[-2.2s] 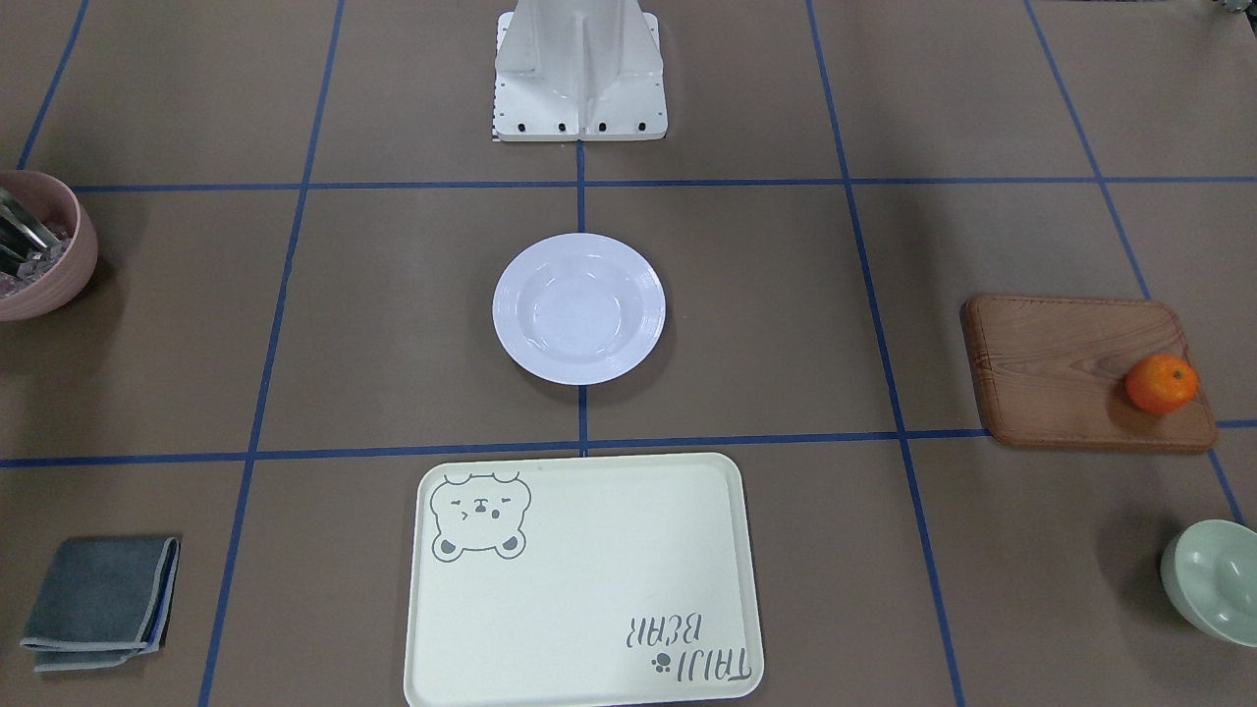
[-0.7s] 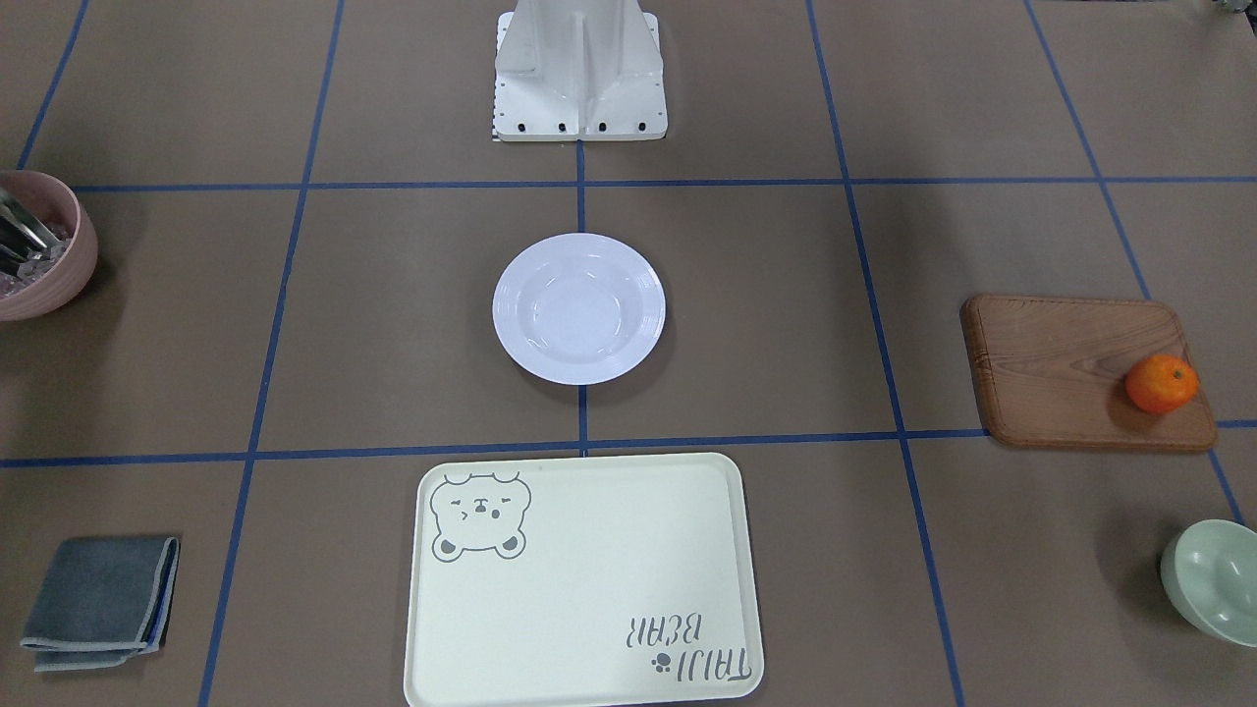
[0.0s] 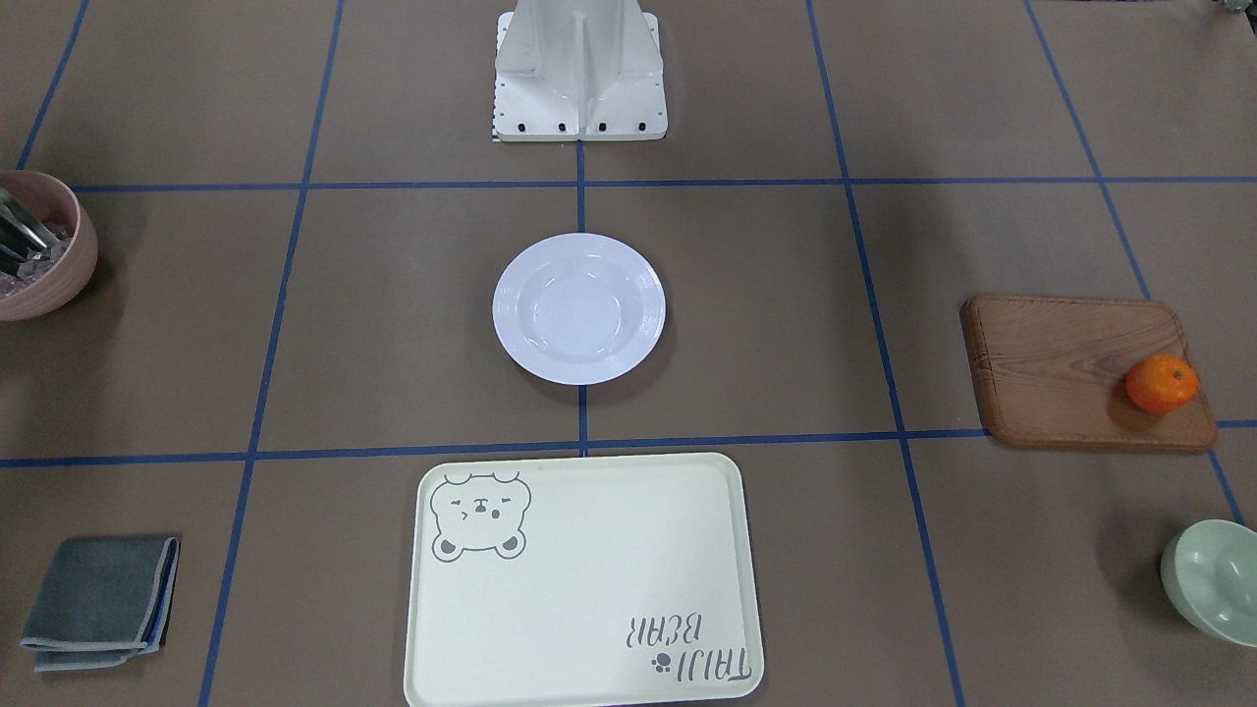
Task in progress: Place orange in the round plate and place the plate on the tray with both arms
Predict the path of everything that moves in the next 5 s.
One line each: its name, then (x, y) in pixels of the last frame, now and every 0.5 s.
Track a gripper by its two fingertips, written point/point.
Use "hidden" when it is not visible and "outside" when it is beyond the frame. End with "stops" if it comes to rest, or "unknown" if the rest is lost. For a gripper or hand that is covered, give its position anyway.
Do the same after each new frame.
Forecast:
orange: (1161, 383) (1161, 383) (1161, 383) (1161, 383) (1161, 383) (1149, 384) (1099, 389) (1048, 393) (878, 353) (736, 324) (650, 317)
robot's left gripper: outside outside/(1211, 299) (1252, 365)/(1177, 346) (1223, 382)/(1151, 363) (1201, 389)/(1131, 372) (1190, 391)/(1121, 375) (1177, 394)/(1124, 382) (1117, 409)/(1063, 405) (896, 348)/(841, 353) (720, 296)/(665, 303) (637, 299)/(584, 307)
robot's right gripper: outside outside outside outside outside outside outside outside outside outside (56, 347)/outside

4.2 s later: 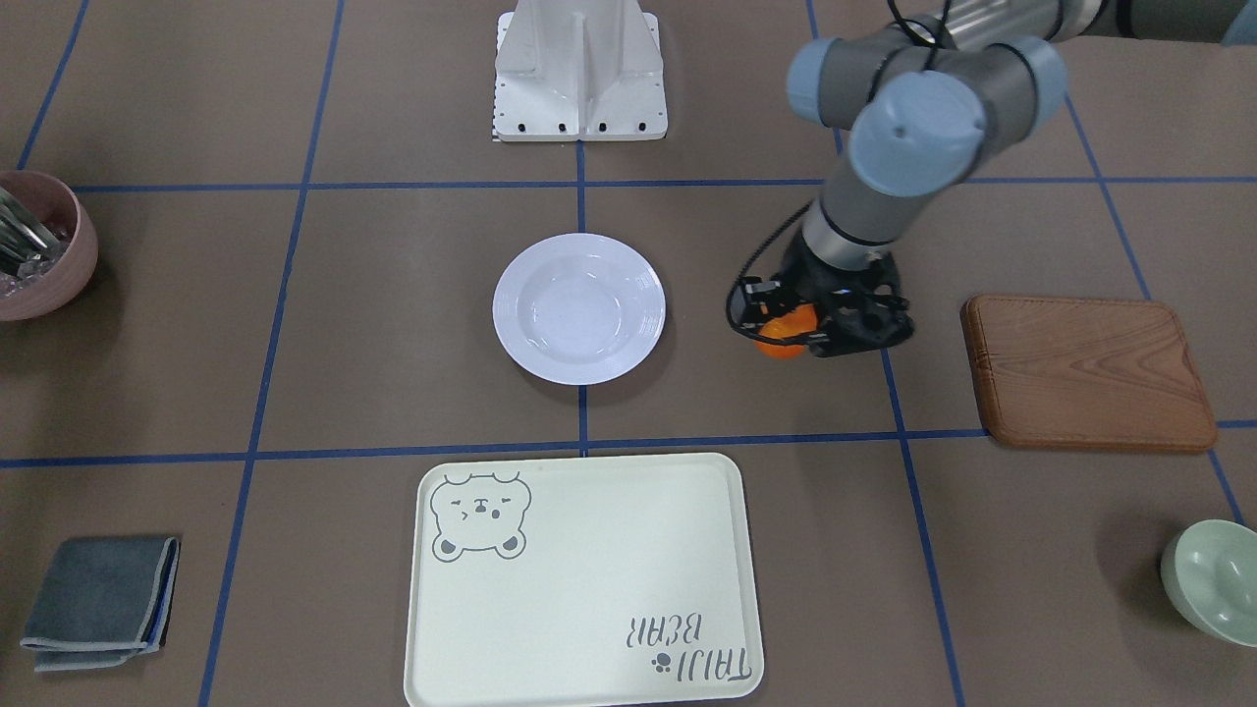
orange: (786, 328) (700, 321) (614, 314) (587, 312) (579, 314) stops
robot's left gripper: (810, 322)/(755, 330) (672, 294)/(617, 302) (625, 306)/(573, 312) (615, 305)/(565, 311) (605, 307)/(554, 312) (609, 307)/(548, 313) (628, 305)/(559, 310) (730, 290)/(659, 291) (801, 297)/(728, 301) (885, 315)/(811, 320) (956, 325)/(881, 328)
robot's right gripper: outside (21, 345)/outside (87, 342)/(7, 375) (136, 332)/(59, 362) (182, 330)/(108, 357) (228, 328)/(156, 354) (290, 319)/(220, 342) (387, 292)/(325, 314) (451, 267)/(399, 291) (497, 256)/(460, 281) (514, 250)/(486, 273)

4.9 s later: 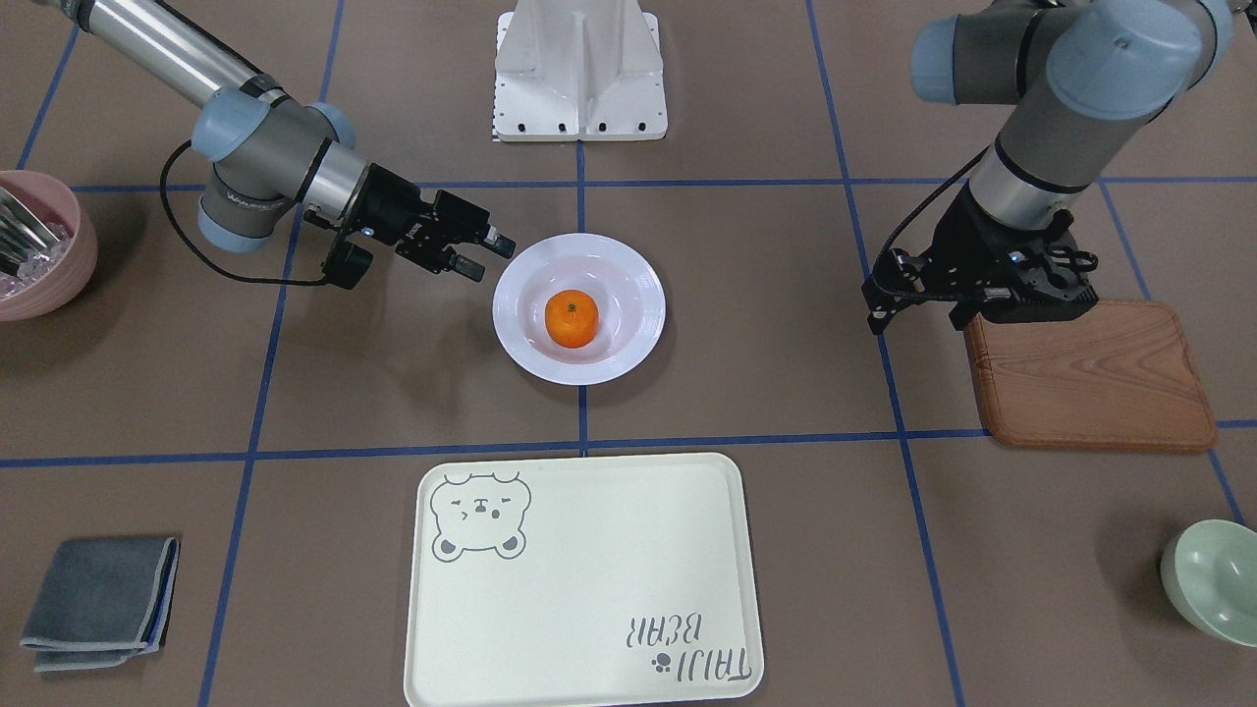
orange: (572, 318) (572, 318) (572, 318) (572, 318) (576, 319) (588, 322) (593, 325) (591, 334) (587, 386) (581, 497) (576, 589)
round white plate: (579, 308) (579, 308) (579, 308) (579, 308) (584, 310) (594, 312) (599, 313) (598, 321) (591, 370) (576, 475) (565, 562)
robot's left gripper: (950, 324)/(875, 327) (966, 327)/(891, 331) (968, 327)/(893, 331) (969, 326)/(894, 330) (969, 325)/(894, 330) (968, 325)/(893, 329) (969, 325)/(894, 329) (969, 324)/(894, 328) (974, 320)/(897, 324) (979, 309)/(901, 312) (990, 302)/(912, 304)
robot's right gripper: (510, 252)/(481, 275) (518, 256)/(491, 277) (514, 270)/(487, 289) (526, 281)/(498, 299) (537, 287)/(511, 302) (537, 296)/(528, 301) (537, 294)/(536, 295) (541, 289)/(539, 290) (516, 336)/(514, 337) (514, 447)/(512, 447) (514, 510)/(514, 509)

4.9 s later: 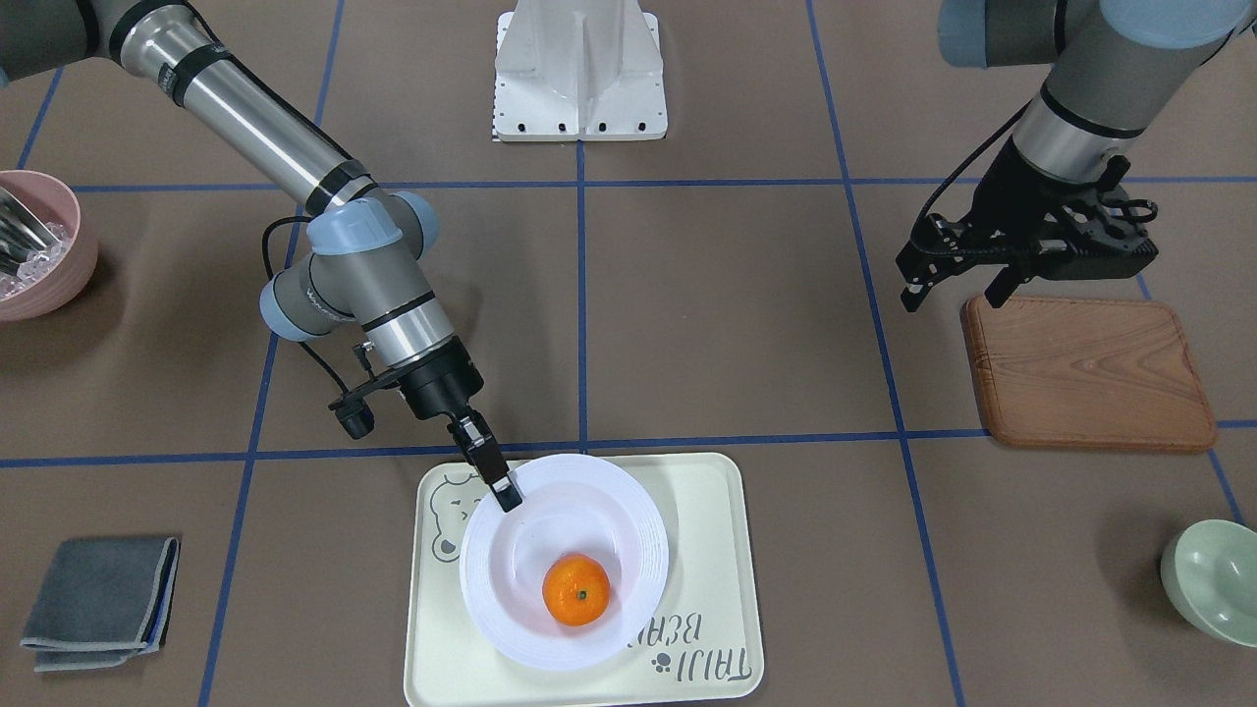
round white plate: (564, 562) (572, 563) (580, 564) stops
robot's left gripper: (987, 303)/(909, 306) (994, 299)/(916, 301) (996, 299)/(917, 301) (997, 301)/(919, 304) (1000, 302)/(922, 306) (1002, 304)/(925, 309) (1007, 305)/(929, 309) (1077, 312)/(992, 307) (1163, 319)/(1072, 307) (1248, 318)/(1157, 299) outside/(1203, 296)
robot's right gripper: (512, 503)/(511, 502) (521, 526)/(521, 525) (534, 516)/(534, 515) (551, 499)/(542, 487) (543, 434)/(524, 423) (522, 370)/(501, 365) (475, 335)/(437, 339) (374, 357)/(319, 371) (213, 373)/(141, 396) (50, 379)/outside outside

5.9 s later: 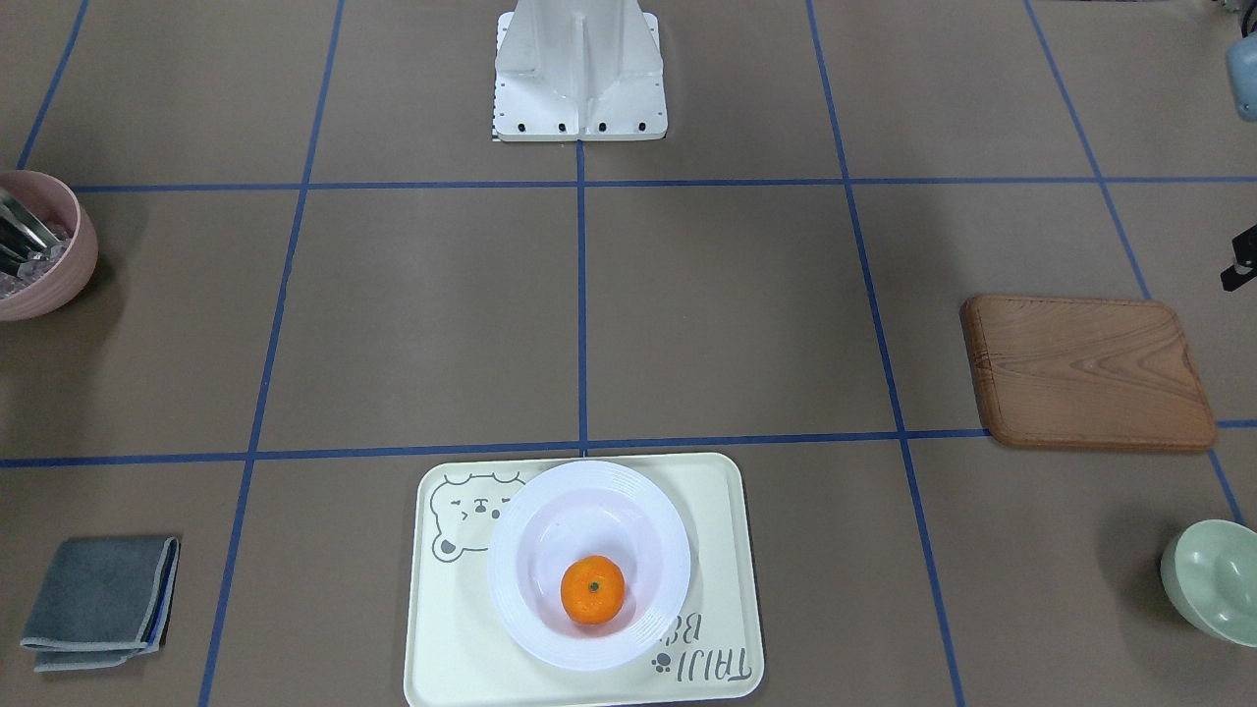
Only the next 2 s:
robot's left gripper: outside/(1227, 284) outside/(1237, 280) outside outside outside

